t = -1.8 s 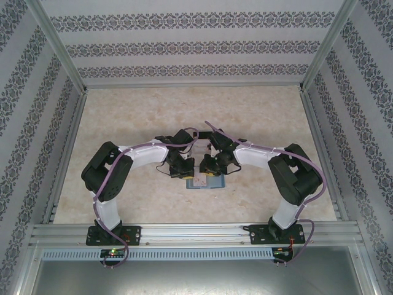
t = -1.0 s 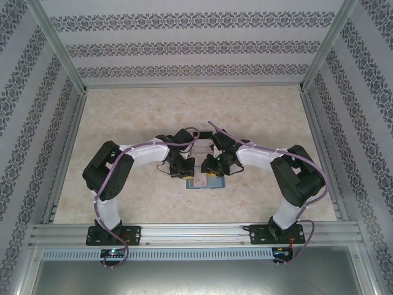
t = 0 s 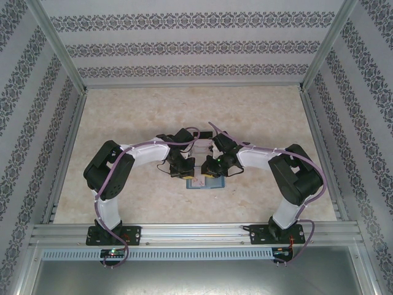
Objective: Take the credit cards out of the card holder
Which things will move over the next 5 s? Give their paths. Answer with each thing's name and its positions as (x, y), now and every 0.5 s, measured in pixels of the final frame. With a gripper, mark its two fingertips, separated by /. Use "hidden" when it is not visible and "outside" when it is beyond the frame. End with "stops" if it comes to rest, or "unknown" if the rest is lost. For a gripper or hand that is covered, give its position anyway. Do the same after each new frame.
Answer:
pale pink credit card: (198, 177) (204, 176) (209, 176) (209, 175) (209, 175) (209, 174) (211, 171) (214, 161) (212, 151) (209, 141) (206, 141)
robot's left gripper: (191, 178)/(191, 178) (191, 178)/(191, 178) (191, 178)/(191, 178) (191, 178)/(191, 178) (191, 178)/(191, 178) (191, 178)/(191, 177) (188, 174)/(189, 174) (182, 174)/(184, 173) (181, 175)/(183, 174) (178, 175)/(179, 174) (178, 175)/(179, 174)
robot's right gripper: (202, 174)/(204, 175) (206, 173)/(208, 173) (213, 172)/(215, 172) (210, 170)/(212, 171) (207, 172)/(210, 173) (209, 172)/(210, 172) (212, 167)/(213, 167) (212, 157)/(212, 157) (211, 148)/(211, 148) (210, 139)/(210, 139) (206, 136)/(206, 136)

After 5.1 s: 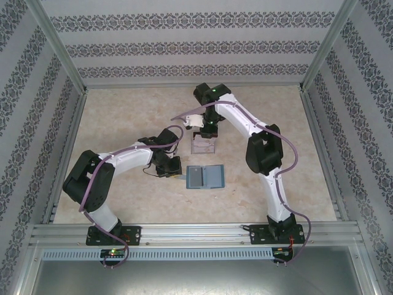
robot's left gripper: (178, 175)/(179, 174) (177, 175)/(178, 174) (176, 176)/(178, 175) (176, 176)/(178, 175) (178, 174)/(179, 174) (181, 171)/(182, 170) (185, 173)/(185, 173) (184, 176)/(184, 176) stops
robot's right gripper: (206, 137)/(206, 137) (206, 144)/(206, 144) (207, 146)/(207, 143) (207, 138)/(207, 135) (200, 135)/(202, 134) (199, 137)/(201, 137) (198, 147)/(198, 147) (195, 165)/(196, 165) (191, 178)/(192, 178) (191, 178)/(192, 178) (192, 178)/(196, 179)

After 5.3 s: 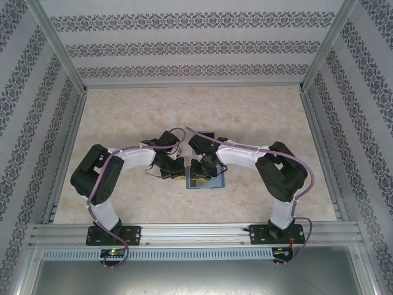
robot's left gripper: (184, 176)/(184, 176) (184, 176)/(184, 176) (184, 176)/(184, 176) (184, 176)/(184, 176) (184, 176)/(184, 176) (184, 176)/(184, 176) (184, 176)/(184, 176) (184, 176)/(184, 176) (183, 176)/(183, 176) (186, 171)/(186, 171) (192, 176)/(192, 176)
robot's right gripper: (194, 178)/(199, 179) (199, 178)/(206, 178) (204, 179)/(211, 179) (207, 178)/(213, 177) (209, 175)/(209, 175) (211, 177)/(212, 177) (215, 178)/(218, 178) (217, 179)/(223, 178) (220, 177)/(226, 176) (211, 172)/(217, 172) (200, 171)/(203, 171)

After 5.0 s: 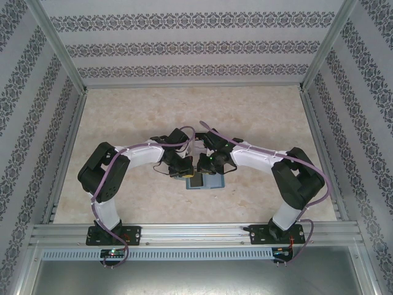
black credit card: (196, 177) (197, 177) (198, 177) (199, 177) (198, 177) (198, 177) (198, 178) (197, 178) (197, 178) (203, 178) (208, 178)
robot's right gripper: (200, 171)/(203, 171) (198, 171)/(201, 172) (199, 172)/(203, 173) (201, 171)/(205, 172) (202, 173)/(206, 174) (201, 174)/(205, 175) (201, 175)/(205, 176) (202, 176)/(204, 177) (204, 176)/(204, 176) (210, 177)/(210, 177) (215, 177)/(215, 177)

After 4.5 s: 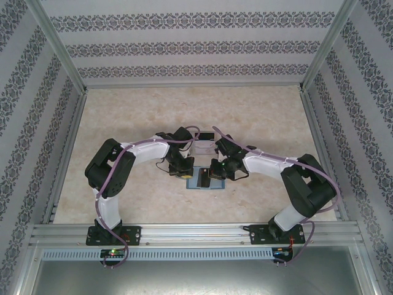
black credit card: (204, 178) (208, 178) (208, 177) (207, 176) (207, 176) (207, 176) (207, 174) (208, 171) (211, 171) (212, 165) (210, 155)
robot's left gripper: (190, 177)/(190, 177) (190, 177)/(190, 177) (190, 177)/(190, 177) (190, 177)/(190, 177) (190, 177)/(190, 177) (190, 177)/(190, 177) (187, 176)/(187, 176) (184, 174)/(185, 174) (181, 174)/(183, 174) (175, 175)/(181, 174) (165, 172)/(185, 169)
robot's right gripper: (210, 176)/(211, 177) (215, 177)/(215, 177) (215, 174)/(215, 174) (209, 172)/(210, 172) (208, 173)/(210, 174) (208, 173)/(209, 173) (208, 171)/(209, 172) (208, 165)/(209, 165) (212, 169)/(212, 169) (213, 164)/(213, 163) (211, 153)/(211, 153)

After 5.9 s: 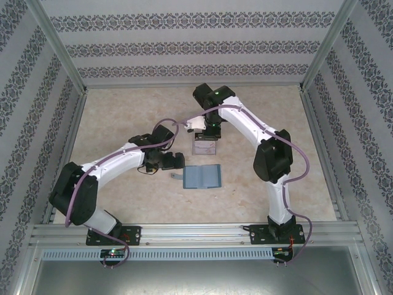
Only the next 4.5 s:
robot's left gripper: (159, 168)/(180, 166) (157, 165)/(178, 163) (157, 166)/(178, 163) (157, 166)/(179, 164) (154, 163)/(176, 161) (149, 156)/(170, 155) (131, 144)/(153, 145) (102, 145)/(124, 140) (99, 148)/(120, 142) (106, 138)/(127, 134)
robot's right gripper: (209, 136)/(209, 136) (207, 132)/(207, 131) (207, 134)/(207, 133) (207, 137)/(207, 135) (207, 138)/(208, 129) (208, 144)/(214, 126) (218, 142)/(234, 128) (250, 140)/(271, 138) (262, 133)/(284, 136) (257, 132)/(278, 134)

